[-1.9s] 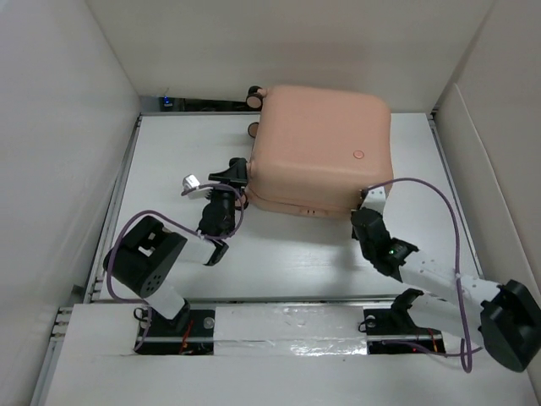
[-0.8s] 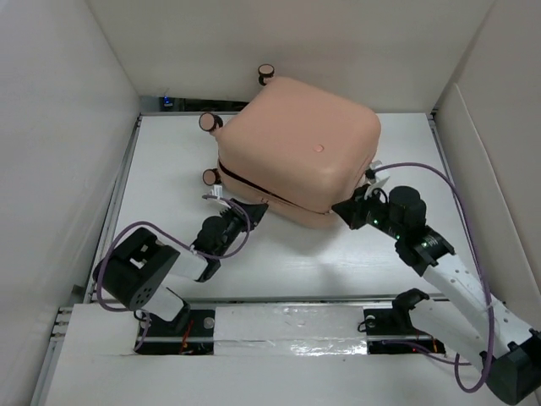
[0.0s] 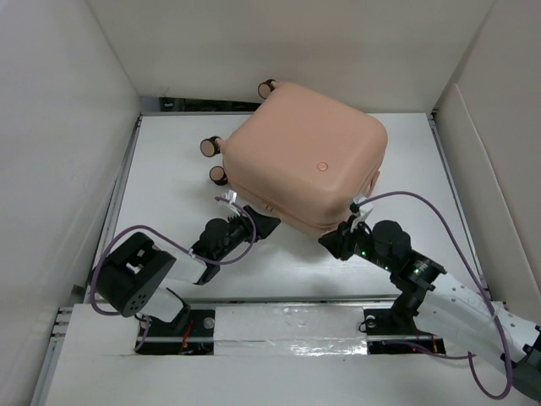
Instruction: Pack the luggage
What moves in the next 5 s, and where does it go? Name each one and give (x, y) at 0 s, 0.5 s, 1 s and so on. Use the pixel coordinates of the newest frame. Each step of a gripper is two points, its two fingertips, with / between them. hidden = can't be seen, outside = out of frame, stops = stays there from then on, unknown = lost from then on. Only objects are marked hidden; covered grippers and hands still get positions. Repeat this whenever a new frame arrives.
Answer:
pink wheeled suitcase: (303, 158) (303, 158) (300, 154) (298, 152) (298, 152) (300, 152) (305, 150) (314, 152) (326, 156) (333, 167) (334, 167)
robot's left gripper: (270, 220)/(279, 219) (272, 215)/(283, 214) (268, 211)/(282, 210) (270, 208)/(279, 207) (273, 207)/(280, 207) (273, 207)/(280, 207) (277, 207)/(283, 207) (285, 220)/(289, 219) (253, 193)/(270, 186) (231, 140)/(248, 125) (250, 134)/(266, 118)
robot's right gripper: (318, 238)/(322, 235) (321, 236)/(331, 232) (320, 227)/(332, 222) (325, 221)/(325, 221) (316, 229)/(328, 225) (317, 224)/(323, 222) (311, 225)/(311, 225) (292, 224)/(292, 224) (316, 236)/(316, 236) (330, 251)/(330, 251) (327, 251)/(327, 251)

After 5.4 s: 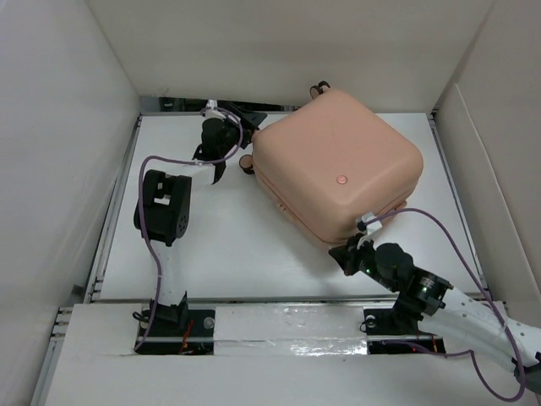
pink wheeled suitcase: (336, 167) (298, 164) (299, 164) (323, 167) (346, 171) (359, 173) (359, 173) (360, 174) (361, 174) (362, 165) (363, 163)
robot's left gripper: (257, 130)/(265, 115) (213, 166)/(220, 154) (232, 187)/(240, 177) (258, 188)/(269, 182) (292, 194)/(311, 196) (248, 159)/(270, 156) (260, 125)/(283, 135) (276, 117)/(288, 127) (259, 133)/(274, 140) (243, 180)/(249, 182) (277, 178)/(294, 201)
robot's right gripper: (328, 251)/(328, 251) (338, 237)/(338, 237) (294, 229)/(294, 229) (288, 238)/(288, 238) (324, 237)/(324, 237) (327, 243)/(327, 243) (326, 243)/(326, 243) (325, 242)/(325, 242) (329, 243)/(329, 243) (329, 227)/(329, 227) (334, 224)/(334, 224)

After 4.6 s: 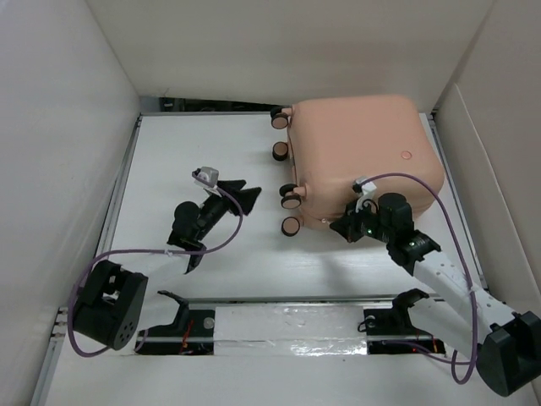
pink wheeled suitcase: (362, 162) (363, 163) (368, 161) (359, 158) (344, 155) (344, 155) (339, 152) (323, 152) (306, 156) stops
robot's left gripper: (244, 180)/(259, 187) (281, 175)/(298, 198) (311, 192)/(319, 207) (297, 206)/(302, 212) (269, 199)/(282, 209) (247, 110)/(271, 107) (257, 143)/(276, 140) (265, 166)/(286, 165) (283, 188)/(305, 194) (266, 174)/(274, 175) (264, 210)/(285, 217)
robot's right gripper: (330, 224)/(330, 224) (335, 224)/(335, 224) (342, 224)/(342, 224) (306, 200)/(306, 200) (297, 243)/(300, 238) (418, 146)/(433, 153) (412, 165)/(425, 174) (380, 127)/(397, 129) (354, 96)/(376, 99) (375, 114)/(375, 114) (332, 236)/(341, 231)

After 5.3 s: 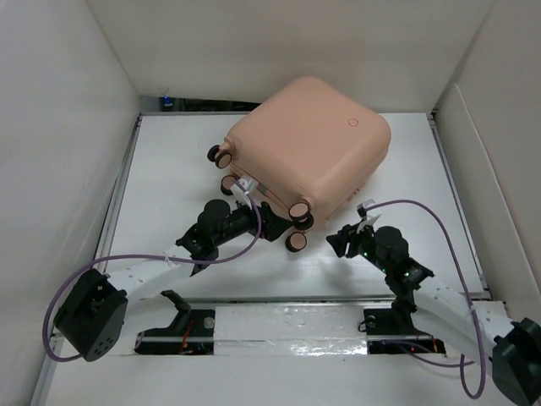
pink wheeled suitcase: (306, 156) (306, 156) (307, 156) (309, 158) (313, 149) (313, 158) (314, 164) (314, 165) (314, 165) (325, 160) (320, 153)
robot's left gripper: (273, 213)/(291, 222) (268, 203)/(288, 213) (283, 212)/(301, 222) (310, 208)/(323, 219) (313, 198)/(328, 203) (272, 168)/(295, 170) (207, 167)/(232, 160) (209, 165)/(241, 168) (227, 163)/(240, 169) (244, 167)/(258, 172) (275, 199)/(292, 203)
robot's right gripper: (327, 235)/(338, 231) (324, 220)/(335, 215) (323, 218)/(323, 218) (315, 231)/(315, 231) (299, 215)/(299, 215) (299, 224)/(299, 224) (307, 238)/(307, 238) (308, 239)/(308, 239) (309, 239)/(309, 239) (329, 228)/(329, 228) (367, 203)/(367, 203)

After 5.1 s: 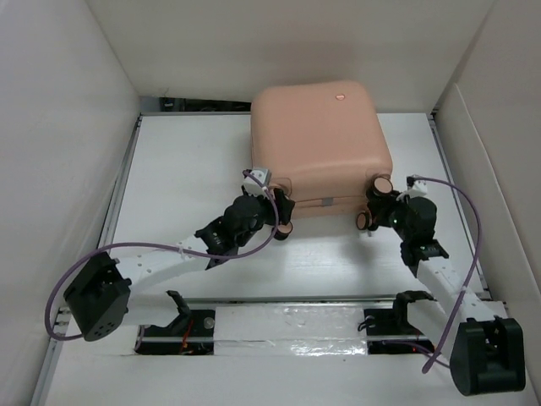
pink wheeled suitcase: (320, 151) (352, 158) (358, 160) (357, 160) (357, 160) (357, 160) (356, 157) stops
robot's left gripper: (278, 199)/(295, 203) (328, 207)/(342, 210) (314, 198)/(327, 199) (301, 200)/(320, 202) (263, 196)/(265, 197) (286, 223)/(292, 225) (302, 216)/(310, 219) (293, 210)/(310, 215) (284, 222)/(301, 228) (289, 216)/(306, 223) (296, 209)/(305, 211)
robot's right gripper: (366, 202)/(366, 202) (325, 220)/(325, 220) (296, 216)/(296, 216) (278, 230)/(292, 224) (296, 234)/(317, 227) (293, 209)/(319, 204) (296, 193)/(307, 192) (289, 196)/(311, 191) (291, 199)/(308, 196) (286, 198)/(302, 196) (283, 194)/(295, 194)

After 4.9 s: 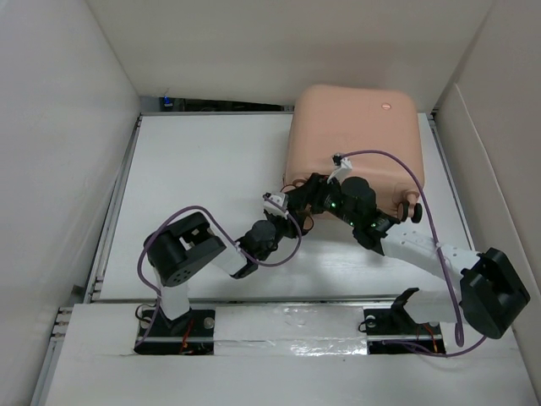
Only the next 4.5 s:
robot's left gripper: (295, 209)/(305, 212) (295, 206)/(304, 209) (294, 203)/(304, 204) (289, 202)/(292, 202) (279, 228)/(285, 230) (289, 212)/(305, 218) (288, 198)/(305, 204) (288, 199)/(291, 200) (247, 173)/(273, 175) (281, 163)/(310, 173)
robot's right gripper: (283, 194)/(295, 194) (284, 193)/(295, 193) (285, 189)/(296, 190) (283, 190)/(292, 191) (274, 207)/(288, 202) (290, 222)/(305, 212) (312, 218)/(322, 213) (322, 227)/(326, 225) (333, 224)/(333, 224) (333, 219)/(349, 218)

